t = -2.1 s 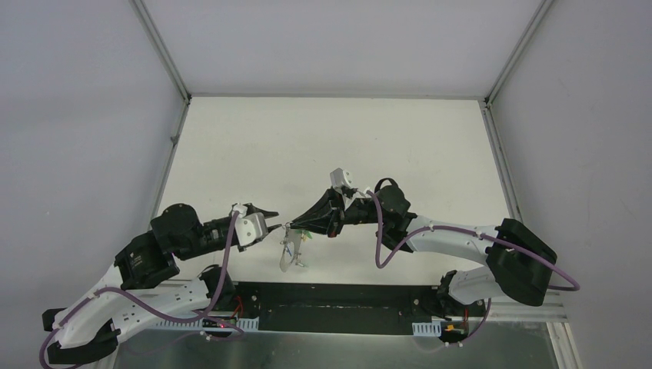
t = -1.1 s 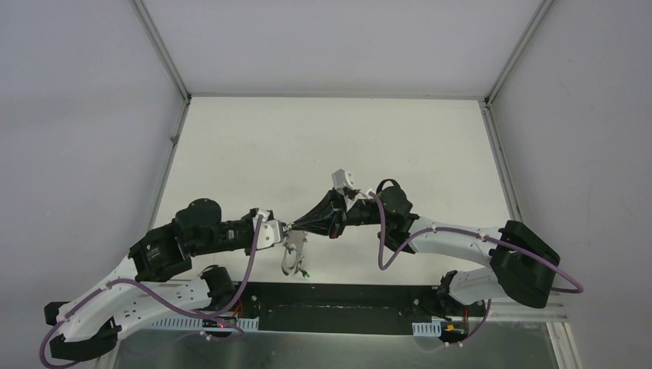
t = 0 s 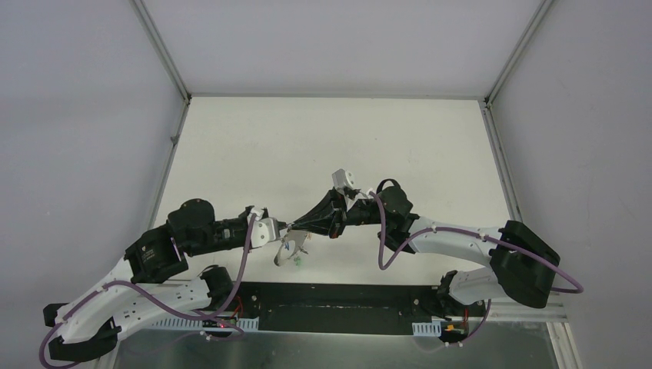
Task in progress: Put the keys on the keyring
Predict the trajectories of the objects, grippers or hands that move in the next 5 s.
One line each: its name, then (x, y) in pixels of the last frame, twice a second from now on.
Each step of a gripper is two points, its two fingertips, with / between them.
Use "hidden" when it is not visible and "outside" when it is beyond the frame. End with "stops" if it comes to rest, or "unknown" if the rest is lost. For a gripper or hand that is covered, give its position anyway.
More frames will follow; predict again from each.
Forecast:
metal keyring with tagged keys: (291, 247) (308, 249) (306, 245) (300, 248) (302, 245) (301, 245) (295, 240) (292, 233) (285, 236) stops
robot's left gripper: (287, 225)/(287, 225) (294, 227)/(294, 227) (296, 222)/(297, 224) (293, 217)/(295, 227) (294, 223)/(294, 224) (293, 221)/(294, 223) (291, 218)/(291, 218) (287, 211)/(287, 211) (280, 210)/(280, 210) (278, 209)/(278, 209) (275, 212)/(275, 212)
robot's right gripper: (292, 225)/(292, 225) (292, 225)/(292, 225) (293, 222)/(293, 222) (292, 223)/(292, 223) (292, 222)/(292, 222) (292, 221)/(292, 221) (294, 224)/(293, 216) (297, 224)/(297, 206) (289, 220)/(289, 208) (282, 218)/(282, 209) (280, 211)/(280, 211)

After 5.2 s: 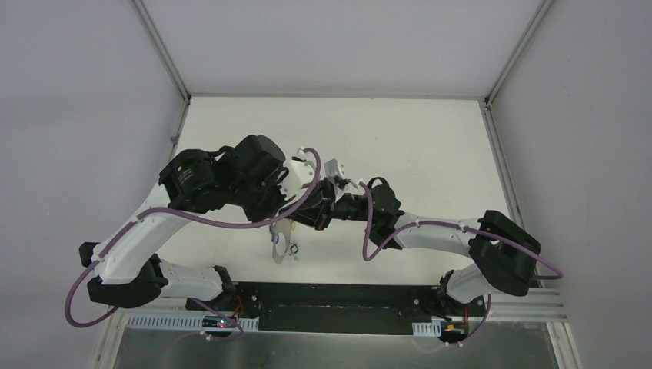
robot's left gripper: (273, 213)/(274, 213) (261, 214)/(269, 228) (267, 216)/(273, 227) (272, 215)/(273, 217) (283, 218)/(283, 220) (287, 216)/(289, 221) (285, 226)/(285, 226) (278, 222)/(280, 227) (266, 206)/(270, 214) (277, 210)/(280, 217) (279, 217)/(280, 218)

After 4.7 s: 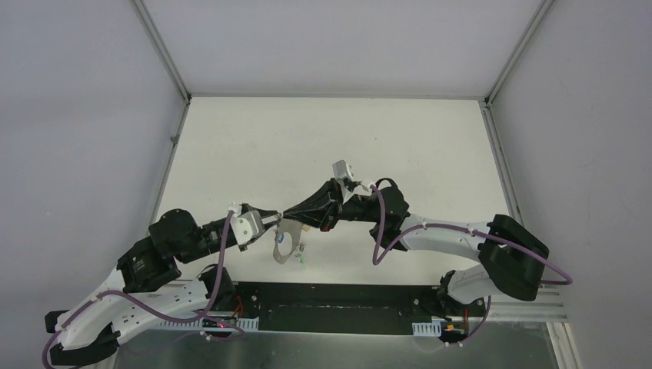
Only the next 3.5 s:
metal keyring with tagged keys: (288, 241) (286, 244) (293, 244) (301, 241) (330, 229) (366, 224) stops
robot's left gripper: (278, 213)/(280, 218) (281, 219)/(281, 219) (284, 216)/(286, 221) (267, 201)/(280, 225) (278, 202)/(299, 230) (283, 206)/(307, 224) (260, 204)/(285, 209) (238, 189)/(263, 191)
robot's right gripper: (284, 213)/(284, 213) (284, 214)/(284, 214) (285, 214)/(285, 214) (300, 214)/(300, 214) (344, 189)/(344, 189) (367, 182)/(383, 174) (385, 182)/(409, 180) (411, 179)/(438, 181)

